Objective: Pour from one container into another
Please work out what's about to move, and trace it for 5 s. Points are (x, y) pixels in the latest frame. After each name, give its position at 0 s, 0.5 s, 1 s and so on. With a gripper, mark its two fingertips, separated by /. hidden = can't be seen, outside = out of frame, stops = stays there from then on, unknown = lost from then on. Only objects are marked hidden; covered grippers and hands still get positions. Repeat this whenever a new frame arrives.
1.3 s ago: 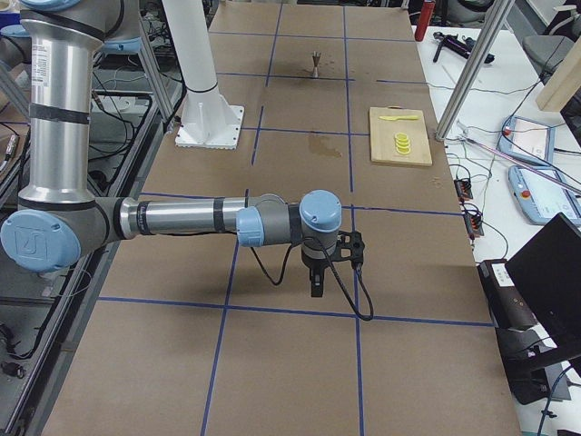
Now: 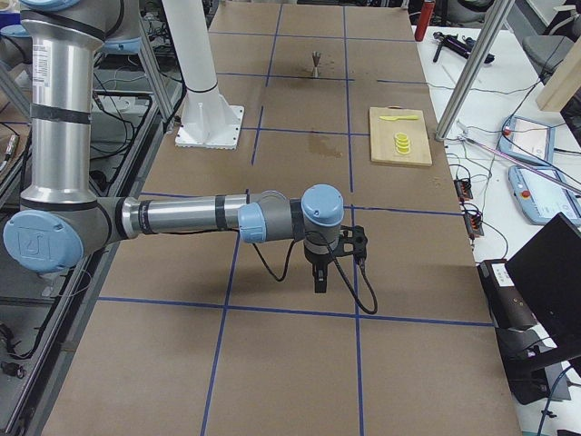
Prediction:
robot's left gripper: outside outside/(337, 1) (342, 19)/(338, 26) (332, 42)/(328, 49) (324, 42)/(321, 51) (314, 44)/(313, 53) (305, 46)/(305, 55) (304, 55)/(303, 63) (304, 61)/(302, 70) (309, 62)/(308, 72) (313, 62)/(313, 72)
robot's right gripper: (319, 257)/(320, 287) (322, 254)/(323, 284) (323, 248)/(326, 278) (326, 244)/(331, 274) (327, 243)/(332, 273) (329, 240)/(335, 270) (331, 237)/(337, 267) stops

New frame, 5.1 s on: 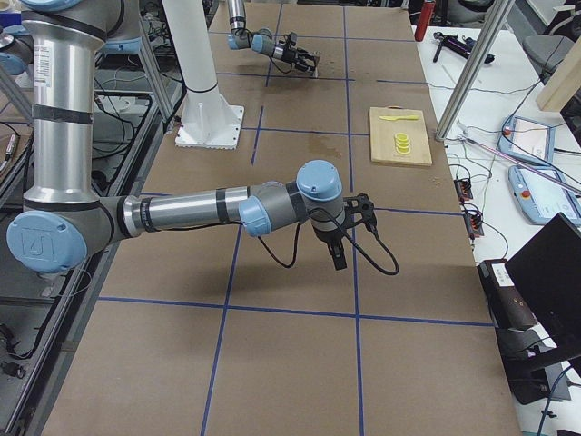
robot's left gripper: (314, 62)/(314, 72) (315, 64)/(315, 73) (316, 67)/(316, 72) (318, 67)/(318, 69) (318, 65)/(318, 68) (319, 71)/(318, 73) stops
robot's right gripper: (332, 236)/(340, 265) (332, 235)/(341, 265) (332, 235)/(340, 264) (332, 236)/(340, 265) (333, 234)/(342, 263) (338, 205)/(347, 230) (327, 172)/(332, 195) (312, 161)/(317, 182) (302, 172)/(303, 192) (301, 188)/(301, 207) (301, 190)/(301, 209)

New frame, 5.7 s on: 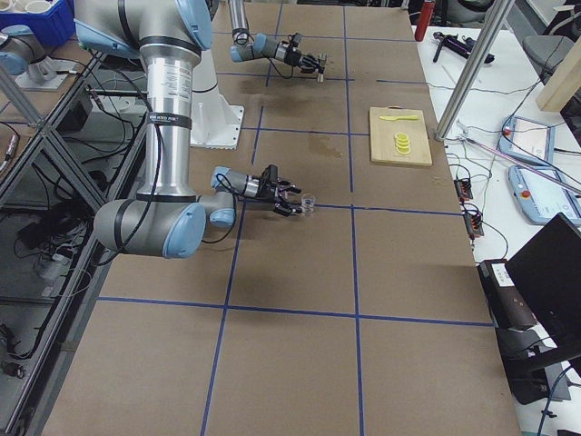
metal jigger: (321, 68) (321, 68) (321, 68) (321, 68) (321, 68) (321, 67) (324, 71) (326, 76) (329, 80) (331, 89) (332, 97)
small clear glass cup: (308, 203) (308, 203) (308, 203) (308, 203) (308, 203) (309, 202) (319, 173) (329, 143) (338, 117) (336, 110) (335, 103)
robot's left gripper: (323, 72)/(322, 74) (323, 72)/(322, 74) (323, 72)/(322, 74) (323, 72)/(322, 74) (323, 72)/(322, 74) (323, 71)/(322, 74) (322, 72)/(321, 74) (326, 77)/(325, 79) (331, 85)/(329, 88) (333, 93)/(331, 95) (333, 101)/(331, 104)
robot's right gripper: (302, 193)/(302, 211) (306, 194)/(306, 212) (308, 195)/(309, 214) (310, 197)/(310, 214) (311, 199)/(311, 214) (314, 202)/(314, 212) (331, 179)/(332, 189) (340, 141)/(342, 149) (341, 117)/(344, 124) (337, 109)/(341, 116) (336, 103)/(340, 109)

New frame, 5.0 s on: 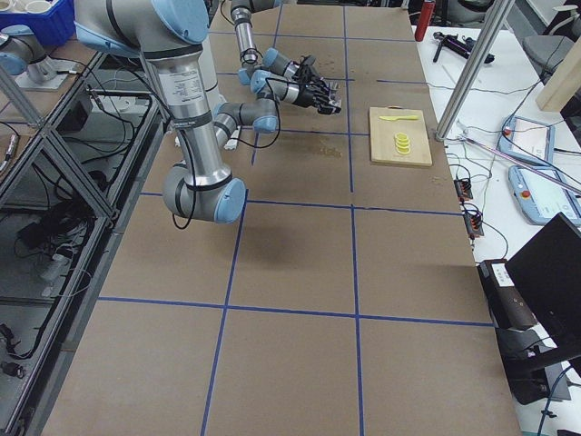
small clear glass cup: (335, 104) (334, 92) (334, 87) stops
robot's left gripper: (333, 101)/(331, 104) (332, 104)/(330, 107) (331, 109)/(329, 112) (331, 113)/(329, 115) (332, 116)/(329, 118) (334, 111)/(332, 114) stops
robot's right gripper: (336, 104)/(340, 110) (336, 92)/(340, 98) (336, 88)/(340, 94) (335, 88)/(340, 92) (335, 89)/(341, 92) stops

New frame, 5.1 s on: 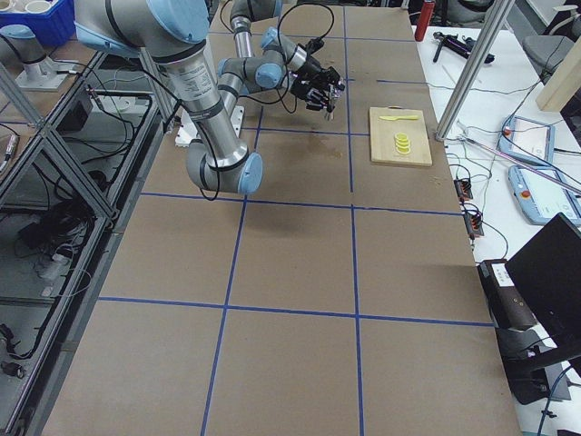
metal jigger: (330, 104) (330, 104) (330, 104) (330, 104) (330, 104) (330, 104) (329, 97) (326, 82) (323, 67) (322, 59) (319, 58)
small clear glass cup: (338, 85) (338, 85) (339, 85) (339, 84) (339, 83) (339, 82) (337, 89) (335, 106) (332, 124) (330, 129) (330, 129)
robot's left gripper: (333, 110)/(331, 113) (333, 110)/(331, 113) (333, 110)/(331, 113) (333, 110)/(331, 113) (333, 110)/(331, 113) (333, 110)/(331, 113) (331, 107)/(329, 110) (326, 94)/(324, 96) (324, 72)/(322, 74) (323, 61)/(322, 64) (320, 62)/(319, 64)
robot's right gripper: (337, 94)/(344, 90) (337, 95)/(345, 90) (339, 94)/(347, 88) (340, 95)/(347, 87) (340, 94)/(348, 85) (339, 90)/(347, 83) (339, 88)/(345, 87) (337, 99)/(341, 104) (334, 124)/(337, 131) (333, 130)/(335, 137) (332, 129)/(335, 136)

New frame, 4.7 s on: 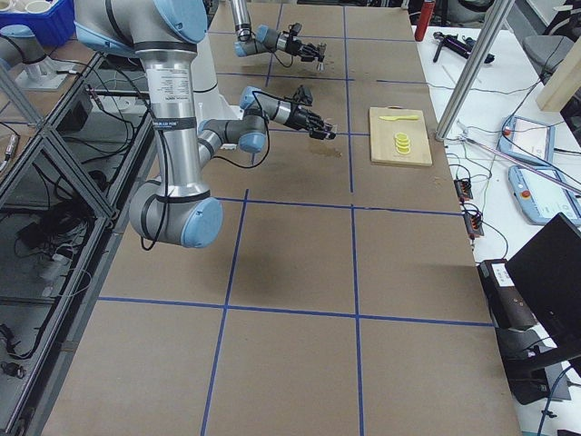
metal jigger: (321, 56) (317, 59) (313, 61) stops
small clear glass cup: (330, 130) (330, 128) (330, 127) (330, 125) (330, 125) (330, 125) (330, 126) (331, 131) (331, 135) (325, 147) (314, 166)
robot's left gripper: (322, 61)/(322, 63) (318, 64)/(317, 66) (312, 69)/(311, 71) (311, 68)/(310, 70) (311, 68)/(309, 70) (309, 64)/(304, 73) (303, 59)/(295, 67) (291, 58)/(281, 65) (301, 45)/(290, 53) (316, 38)/(307, 46) (326, 33)/(318, 40)
robot's right gripper: (333, 130)/(335, 137) (332, 129)/(335, 136) (332, 128)/(335, 135) (333, 126)/(335, 133) (332, 125)/(335, 132) (333, 125)/(335, 132) (333, 125)/(335, 133) (333, 126)/(335, 133) (334, 132)/(336, 139) (332, 147)/(334, 156) (320, 169)/(321, 179)

